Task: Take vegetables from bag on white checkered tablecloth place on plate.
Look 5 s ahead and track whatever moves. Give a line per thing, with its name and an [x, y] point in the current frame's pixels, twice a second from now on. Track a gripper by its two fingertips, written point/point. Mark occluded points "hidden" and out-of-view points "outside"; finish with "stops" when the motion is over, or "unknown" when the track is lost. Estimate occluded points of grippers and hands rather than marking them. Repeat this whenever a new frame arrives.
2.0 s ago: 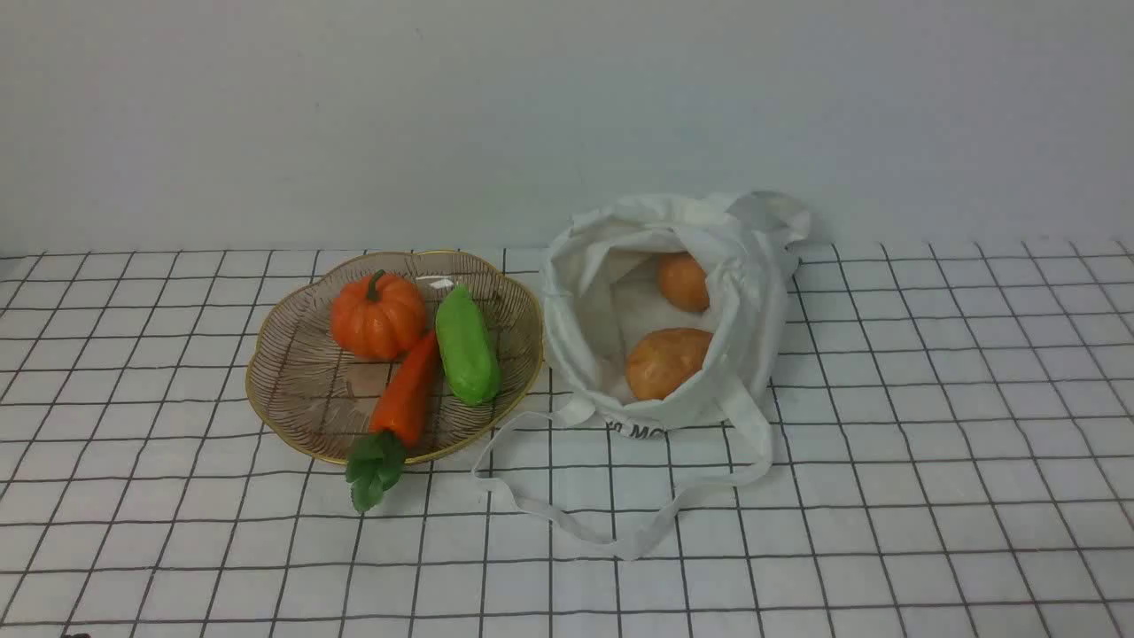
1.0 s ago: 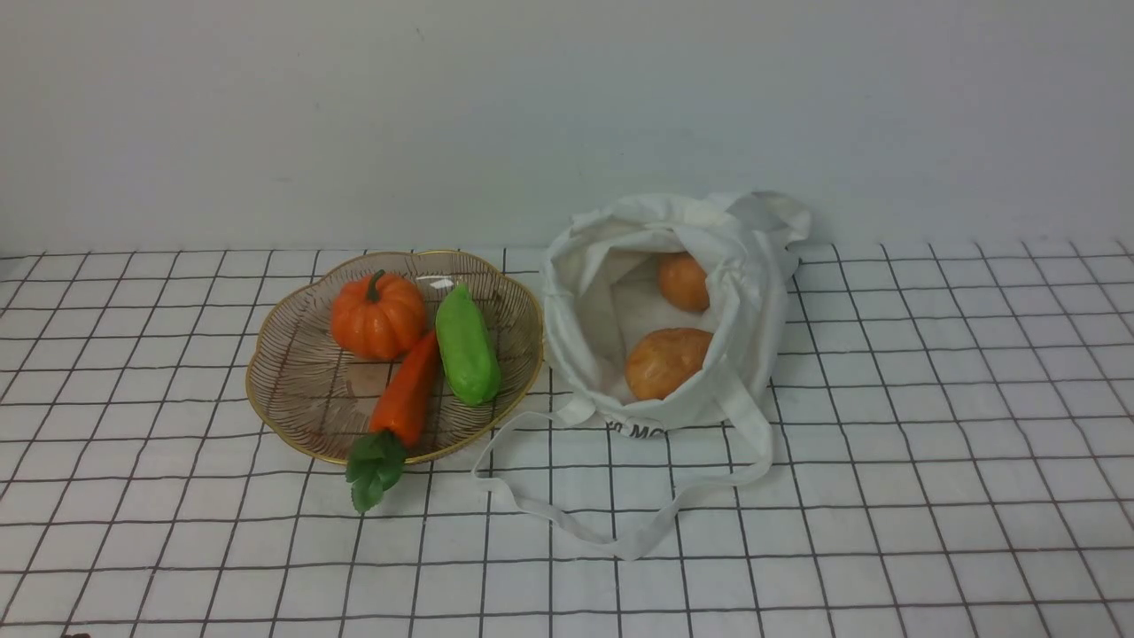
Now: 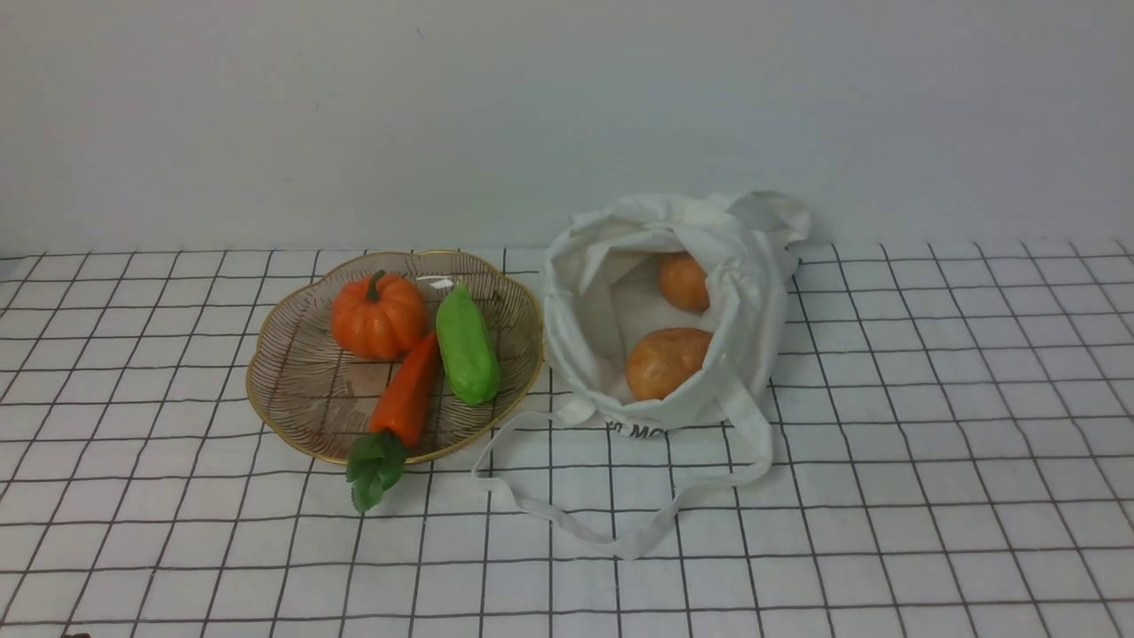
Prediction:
brown potato: [670, 363] [670, 363] [670, 363] [674, 362] [676, 362] [675, 360] [676, 360] [681, 360] [690, 350] [683, 333] [617, 308]
robot's right gripper: outside [958, 447]/[963, 446] [694, 363]/[729, 345] [639, 375]/[707, 328] [640, 373]/[695, 333] [645, 292]/[646, 291] [630, 351]/[679, 311] [639, 385]/[697, 329] [660, 374]/[706, 324] [646, 328]/[687, 295] [581, 284]/[628, 259]

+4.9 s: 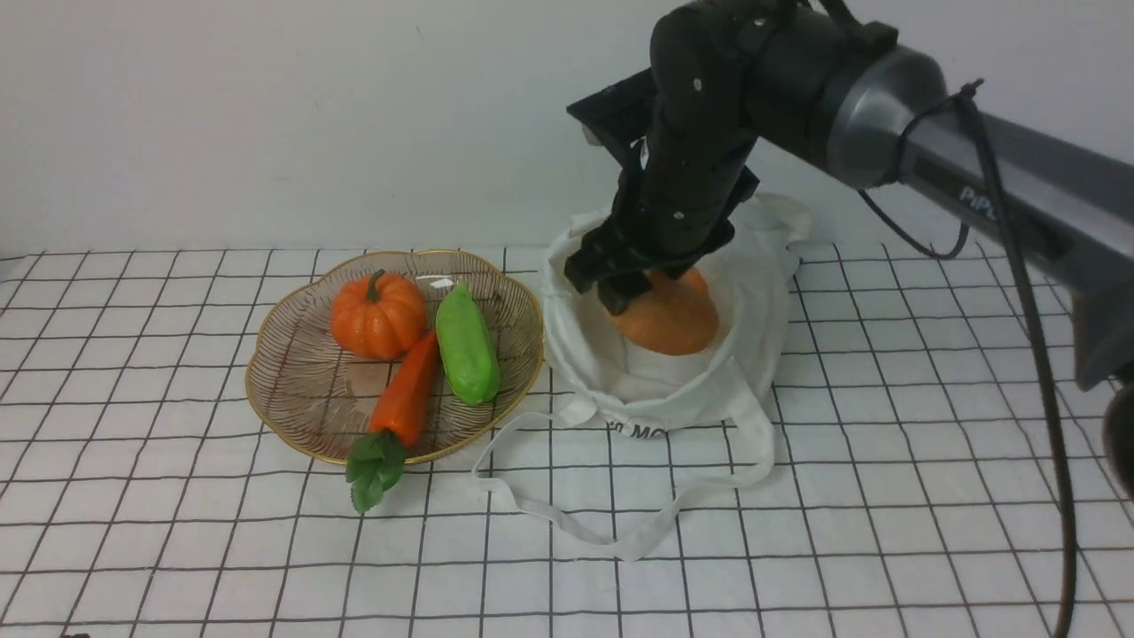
brown potato: [664, 312] [425, 292] [377, 351] [349, 385] stops
robot's right gripper: [617, 303]/[663, 274] [362, 249]/[415, 228] [337, 309]/[414, 268] [431, 211]/[488, 168] outside outside [683, 56]/[683, 56] [655, 114]/[655, 114] [746, 49]/[746, 49] outside outside

